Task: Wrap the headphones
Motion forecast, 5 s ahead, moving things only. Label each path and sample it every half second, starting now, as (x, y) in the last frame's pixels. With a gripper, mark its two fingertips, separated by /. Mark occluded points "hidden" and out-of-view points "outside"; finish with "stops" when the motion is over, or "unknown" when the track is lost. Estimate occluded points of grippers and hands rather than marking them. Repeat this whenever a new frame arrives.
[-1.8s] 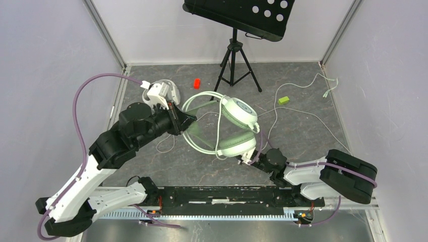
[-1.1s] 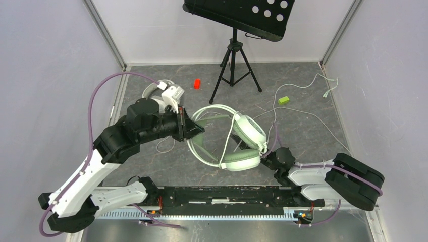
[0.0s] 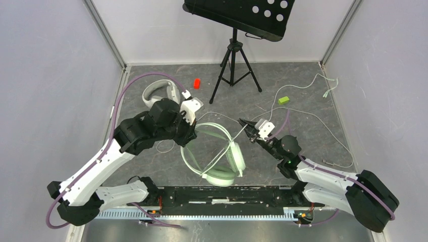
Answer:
mint green headphones: (214, 155) (211, 153) (210, 153) (207, 149) (205, 147) (208, 140) (209, 133) (211, 120) (211, 114) (213, 111) (214, 109)
robot's left gripper: (196, 135)/(196, 136) (192, 133)/(192, 134) (192, 134)/(193, 135) (187, 128)/(187, 129) (184, 127)/(185, 128) (186, 123)/(187, 124) (185, 119)/(186, 119) (181, 112)/(182, 112) stops
robot's right gripper: (238, 119)/(239, 119) (237, 122)/(237, 122) (236, 121)/(236, 121) (235, 124)/(235, 124) (225, 133)/(225, 133) (222, 135)/(222, 134) (222, 137)/(222, 136) (218, 136)/(218, 135) (213, 138)/(214, 137) stops

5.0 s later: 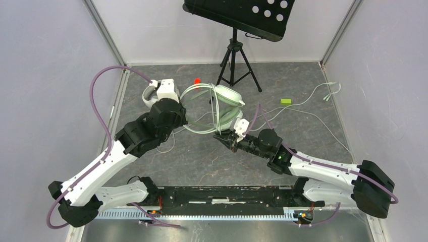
mint green headphones: (214, 109) (215, 110) (215, 109) (215, 107) (217, 106) (222, 117) (226, 137) (228, 155) (223, 162) (216, 161) (210, 153)
robot's left gripper: (183, 109)/(185, 109) (186, 111)/(187, 111) (188, 111)/(189, 111) (187, 107)/(188, 106) (190, 106)/(191, 106) (196, 117)/(197, 117) (206, 135)/(207, 135) (206, 143)/(206, 143) (203, 148)/(204, 149) (197, 139)/(198, 140) (192, 131)/(193, 132)
robot's right gripper: (213, 135)/(214, 133) (217, 141)/(218, 139) (219, 144)/(219, 144) (218, 149)/(218, 149) (218, 150)/(218, 150) (222, 146)/(223, 145) (228, 140)/(229, 139) (236, 132)/(237, 130) (240, 129)/(242, 127) (240, 123)/(240, 122) (234, 127)/(234, 127)

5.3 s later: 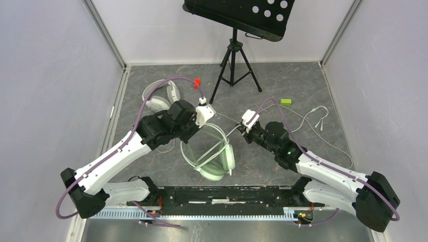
mint green headphones: (209, 153) (205, 148) (205, 146) (205, 143) (205, 136) (206, 125) (207, 114) (210, 111) (212, 108) (216, 109) (219, 114)
robot's left gripper: (193, 131)/(193, 132) (188, 126)/(189, 127) (185, 125)/(186, 126) (185, 123)/(186, 124) (183, 118)/(184, 119) (179, 113)/(181, 113) (179, 108)/(180, 108) (178, 107)/(179, 107) (180, 106)/(181, 106) (186, 109)/(187, 109) (191, 113)/(192, 113)
robot's right gripper: (236, 124)/(236, 124) (234, 128)/(234, 127) (224, 138)/(225, 137) (221, 142)/(222, 142) (218, 139)/(219, 138) (212, 138)/(213, 137) (209, 137)/(210, 135) (211, 138)/(212, 136) (211, 142)/(212, 140) (215, 147)/(215, 146) (217, 148)/(217, 148)

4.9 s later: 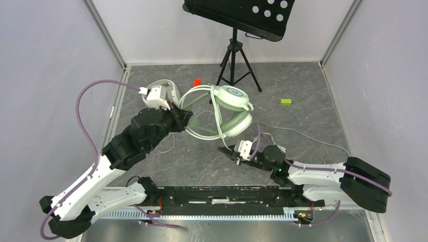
mint green headphones: (218, 112) (223, 126) (226, 140) (227, 155) (227, 170) (220, 166) (213, 158) (207, 151) (205, 147) (206, 142) (207, 136)
robot's left gripper: (190, 112)/(191, 112) (199, 120)/(200, 120) (204, 133)/(205, 133) (207, 142)/(207, 143) (208, 149)/(209, 150) (202, 146)/(203, 147) (196, 137)/(197, 138) (188, 130)/(189, 131) (186, 125)/(187, 126) (185, 122)/(186, 123) (185, 121)/(186, 122)
robot's right gripper: (217, 148)/(217, 148) (219, 146)/(219, 145) (223, 142)/(223, 142) (231, 131)/(231, 130) (235, 127)/(236, 126) (239, 126)/(239, 125) (235, 123)/(235, 123) (231, 131)/(231, 131) (223, 140)/(223, 139) (220, 143)/(221, 142) (219, 141)/(219, 140)

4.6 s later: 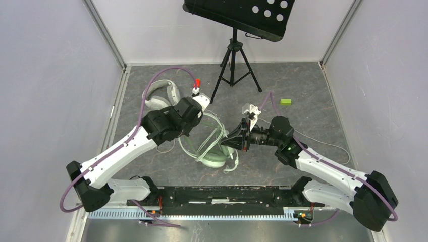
mint green headphones: (207, 141) (208, 134) (210, 128) (209, 124) (209, 120) (209, 116) (209, 113) (208, 111) (210, 111) (213, 112) (215, 114)
robot's left gripper: (185, 122)/(186, 123) (185, 120)/(186, 121) (186, 118)/(187, 118) (184, 117)/(185, 118) (182, 116)/(183, 117) (179, 114)/(180, 114) (179, 113)/(180, 113) (177, 110)/(178, 110) (179, 110)/(181, 110) (183, 111)/(185, 111) (187, 113)/(188, 113)
robot's right gripper: (220, 142)/(220, 141) (219, 141)/(219, 140) (216, 139)/(216, 138) (211, 136)/(212, 135) (211, 133)/(211, 132) (210, 136)/(211, 134) (211, 139)/(212, 137) (214, 143)/(216, 140) (216, 153)/(222, 141) (212, 151)/(218, 139) (215, 144)/(219, 137)

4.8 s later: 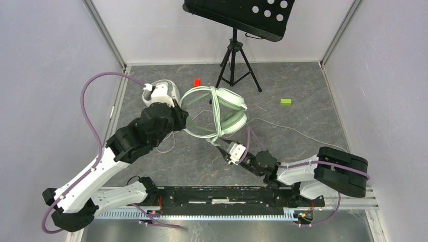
mint green headphones: (215, 113) (217, 115) (222, 122) (224, 136) (221, 152) (221, 159) (223, 160) (225, 159) (228, 158) (231, 157) (234, 157)
robot's left gripper: (186, 113)/(187, 113) (187, 113)/(188, 113) (196, 121)/(196, 121) (199, 123)/(199, 123) (203, 128)/(203, 129) (206, 137)/(206, 138) (211, 136)/(211, 137) (217, 134)/(217, 136) (224, 133)/(223, 139) (228, 133)/(227, 140) (231, 132)/(229, 139)
robot's right gripper: (215, 145)/(219, 138) (216, 141)/(217, 140) (228, 136)/(228, 135) (240, 130)/(240, 129) (239, 137)/(239, 136) (238, 152)/(238, 152) (239, 158)/(239, 157) (242, 155)/(242, 154) (245, 156)/(247, 155) (250, 158)/(253, 155) (252, 157)/(259, 154)

